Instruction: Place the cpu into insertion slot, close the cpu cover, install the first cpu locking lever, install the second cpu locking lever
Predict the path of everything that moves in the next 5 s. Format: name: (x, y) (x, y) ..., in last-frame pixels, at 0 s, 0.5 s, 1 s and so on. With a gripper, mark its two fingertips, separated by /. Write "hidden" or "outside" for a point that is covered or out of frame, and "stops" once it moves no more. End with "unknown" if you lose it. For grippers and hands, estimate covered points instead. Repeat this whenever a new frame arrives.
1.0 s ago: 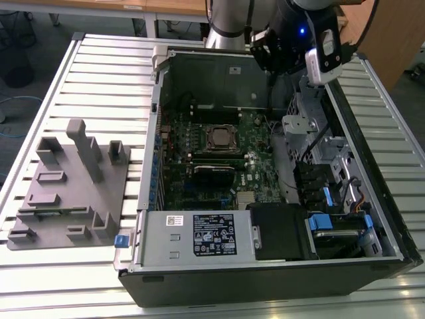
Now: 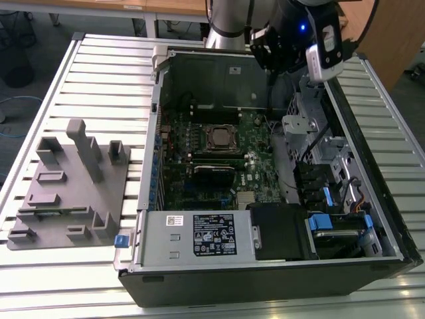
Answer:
black robot gripper: (268, 74)/(272, 74) (268, 73)/(272, 74) (268, 72)/(272, 73) (268, 72)/(272, 72) (268, 71)/(272, 71) (268, 71)/(272, 72) (268, 73)/(272, 74) (268, 76)/(272, 77) (268, 79)/(272, 79) (267, 82)/(271, 82) (267, 85)/(271, 86)

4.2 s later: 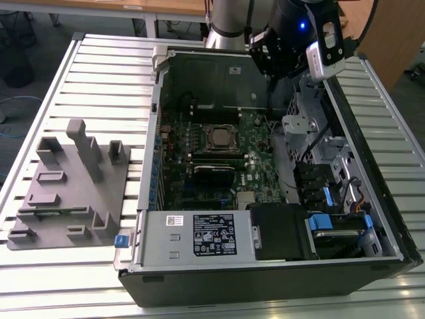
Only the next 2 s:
black robot gripper: (268, 80)/(272, 80) (267, 83)/(271, 84) (267, 86)/(271, 87) (267, 89)/(271, 90) (266, 92)/(270, 94)

